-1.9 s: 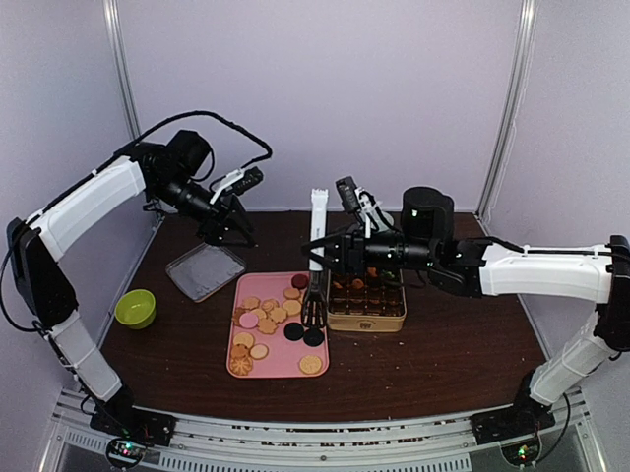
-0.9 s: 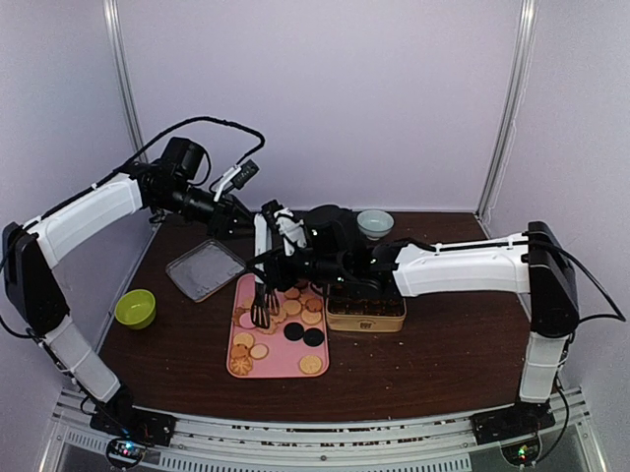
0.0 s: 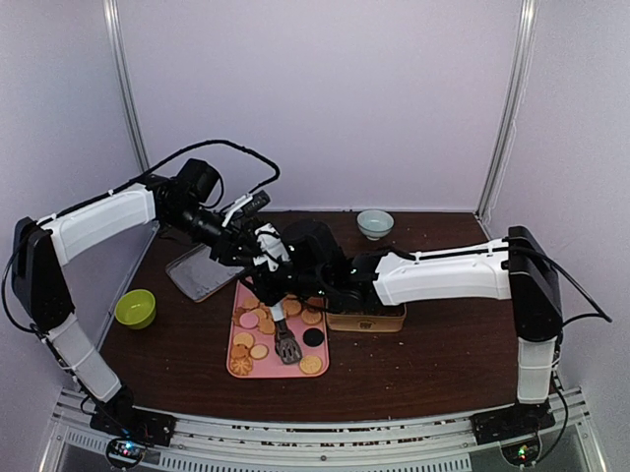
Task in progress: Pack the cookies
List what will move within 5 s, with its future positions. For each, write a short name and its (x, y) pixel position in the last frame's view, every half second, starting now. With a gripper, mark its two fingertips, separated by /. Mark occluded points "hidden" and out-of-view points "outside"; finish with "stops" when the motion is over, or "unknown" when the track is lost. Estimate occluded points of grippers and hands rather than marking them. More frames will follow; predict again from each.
white-handled metal tongs: (277, 310) (290, 305) (276, 311) (229, 329) (222, 328) (221, 328) (220, 326) (220, 326) (219, 311) stops
black round cookie: (285, 344) (285, 347) (284, 353) (284, 360) stops
black round cookie: (313, 337) (313, 336) (310, 337) (303, 341) stops
brown flower cookie: (240, 316) (240, 316) (240, 316) (240, 317) (240, 318) (240, 318) (240, 317) (240, 316) (244, 292) stops
tan flower cookie: (250, 303) (250, 303) (250, 303) (250, 303) (250, 303) (250, 303) (250, 303) (250, 303) (260, 291) stops
tan flower cookie: (267, 326) (267, 326) (268, 327) (269, 329) (270, 331) (270, 331) (271, 331) (271, 331) (276, 347) stops
robot's left gripper: (264, 256)/(266, 264) (239, 242)/(245, 252) (251, 281)/(249, 296) (262, 298)/(261, 311) (222, 314)/(225, 325) (221, 322)/(223, 328) (226, 323)/(226, 323) (226, 321)/(226, 321) (222, 303)/(227, 315) (223, 289)/(225, 304) (228, 299)/(228, 311)
robot's right gripper: (243, 278)/(254, 271) (261, 265)/(272, 259) (282, 204)/(294, 204) (309, 246)/(323, 242) (329, 267)/(342, 260) (326, 276)/(339, 269) (325, 276)/(337, 270) stops

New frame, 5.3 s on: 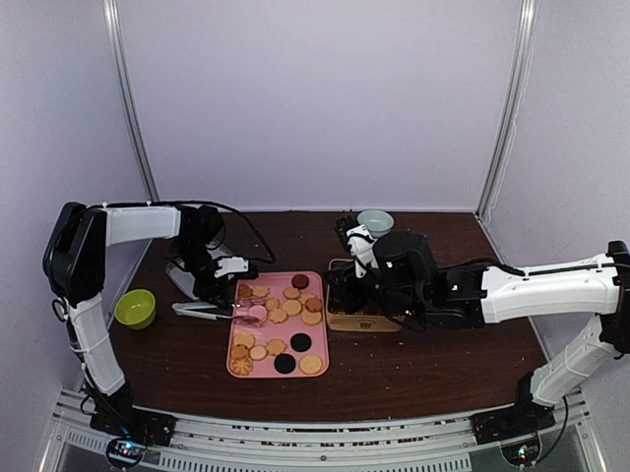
white-handled metal tongs: (219, 311) (219, 312) (219, 312) (219, 312) (222, 311) (241, 245) (251, 210) (253, 208) (255, 212) (272, 267) (268, 296)
robot's left gripper: (227, 300)/(227, 308) (224, 299)/(224, 313) (224, 291)/(223, 306) (228, 303)/(227, 307) (231, 306)/(231, 306) (254, 246)/(254, 246) (261, 210)/(261, 210) (267, 187)/(267, 187) (269, 195)/(262, 194) (215, 206)/(206, 233) (216, 280)/(206, 300)
robot's right gripper: (324, 276)/(333, 272) (324, 277)/(332, 273) (323, 277)/(331, 273) (324, 277)/(330, 274) (324, 277)/(330, 274) (324, 261)/(330, 259) (274, 222)/(279, 221) (251, 234)/(254, 234) (252, 241)/(253, 241) (293, 297)/(293, 296) (297, 317)/(297, 316)

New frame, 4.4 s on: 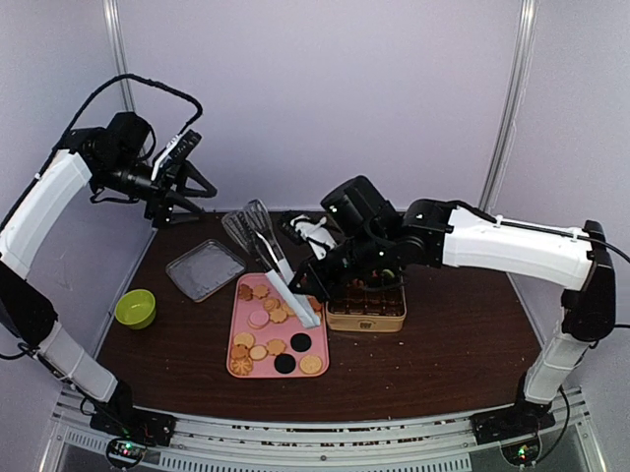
white-handled metal tongs: (273, 264) (268, 292) (266, 309) (267, 309) (269, 310) (274, 310) (283, 296) (284, 212) (283, 184) stops
robot's left gripper: (216, 194)/(208, 220) (217, 278)/(204, 301) (225, 289)/(217, 305) (233, 303)/(227, 316) (231, 305)/(226, 315) (229, 308)/(227, 310) (234, 304)/(233, 305) (244, 229)/(244, 229) (249, 220)/(249, 220) stops
robot's right gripper: (291, 290)/(292, 289) (297, 317)/(297, 316) (294, 321)/(295, 321) (294, 320)/(294, 319) (295, 321)/(295, 320) (295, 325)/(295, 324) (282, 289)/(308, 266) (336, 187)/(365, 185) (305, 178)/(320, 179) (299, 170)/(305, 175) (306, 178)/(312, 184)

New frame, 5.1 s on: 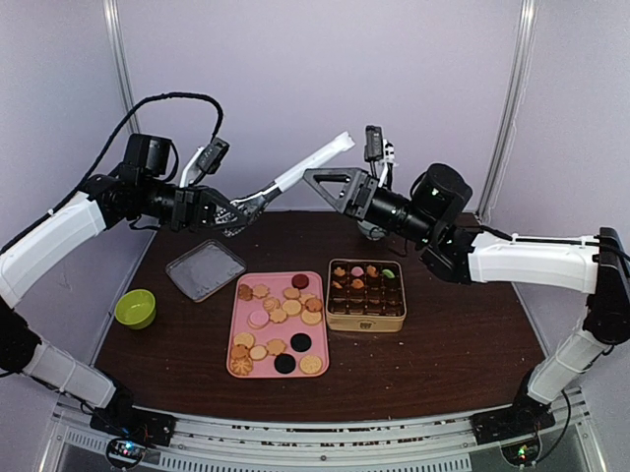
white-handled metal tongs: (285, 182) (285, 184) (287, 195) (288, 199) (291, 207) (275, 258) (257, 272) (258, 270) (242, 298) (239, 308) (237, 311)
robot's left gripper: (246, 220)/(246, 220) (246, 222)/(246, 223) (242, 236)/(242, 236) (241, 239)/(241, 239) (244, 237)/(238, 244) (182, 222)/(194, 243) (159, 232)/(180, 257) stops
robot's right gripper: (307, 173)/(312, 179) (296, 163)/(297, 168) (297, 174)/(295, 180) (296, 183)/(294, 186) (301, 190)/(302, 191) (277, 250)/(284, 246) (248, 267)/(258, 261) (249, 268)/(260, 261) (232, 294)/(243, 284) (229, 309)/(242, 296) (226, 312)/(239, 299)

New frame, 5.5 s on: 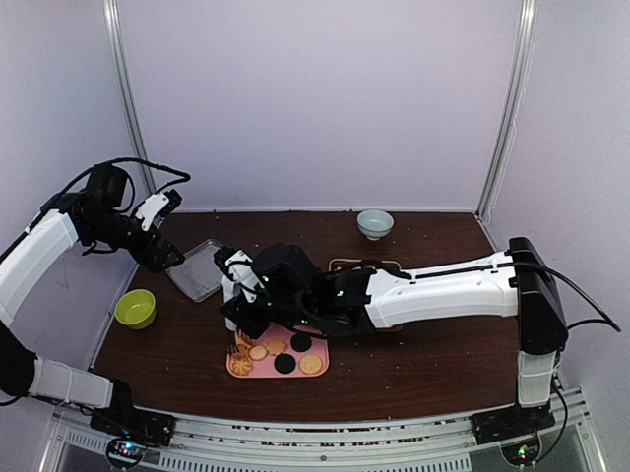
white-handled metal tongs: (233, 315) (238, 320) (236, 327) (235, 329) (235, 331) (238, 331) (243, 334) (243, 335) (237, 332) (239, 332) (251, 331)
large patterned orange cookie: (240, 365) (240, 365) (240, 365) (240, 365) (241, 364) (245, 361) (252, 357) (253, 358) (252, 358) (252, 359) (264, 358)
robot's left gripper: (161, 238)/(183, 259) (162, 239)/(183, 260) (162, 240)/(183, 262) (162, 241)/(183, 262) (163, 242)/(184, 263) (164, 244)/(184, 264) (165, 242)/(184, 262) (165, 242)/(184, 262) (167, 242)/(185, 262) (183, 252)/(193, 265) (199, 262)/(205, 273)
robot's right gripper: (222, 311)/(235, 299) (231, 314)/(243, 303) (224, 322)/(236, 310) (225, 323)/(237, 311) (224, 326)/(236, 314) (227, 322)/(239, 310) (234, 327)/(248, 312) (233, 331)/(246, 317) (224, 321)/(239, 306) (229, 319)/(240, 308) (241, 317)/(252, 306)

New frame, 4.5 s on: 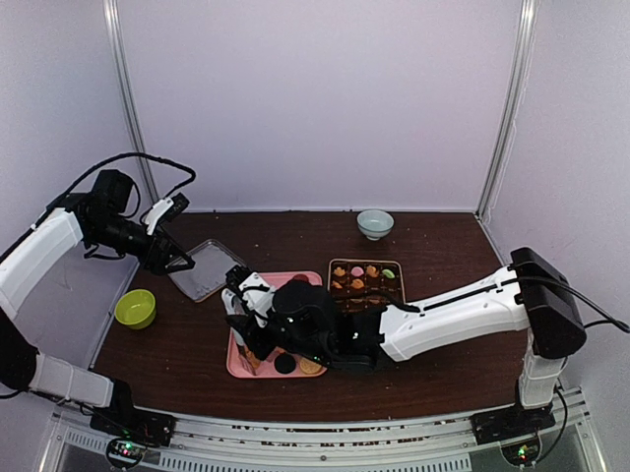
white-handled metal tongs: (239, 332) (251, 331) (280, 270) (357, 244) (376, 244) (375, 246) (376, 246) (381, 240) stops
large patterned orange cookie: (252, 359) (264, 358) (289, 306) (358, 276) (378, 276) (377, 278) stops
robot's left gripper: (183, 252)/(193, 265) (199, 262)/(205, 273) (191, 255)/(199, 269) (187, 250)/(196, 265) stops
robot's right gripper: (229, 319)/(240, 308) (241, 317)/(252, 306) (274, 245)/(287, 235) (355, 228)/(368, 222) (373, 227)/(386, 222) (371, 229)/(383, 224) (371, 230)/(386, 224) (379, 221)/(391, 217) (376, 216)/(388, 213) stops

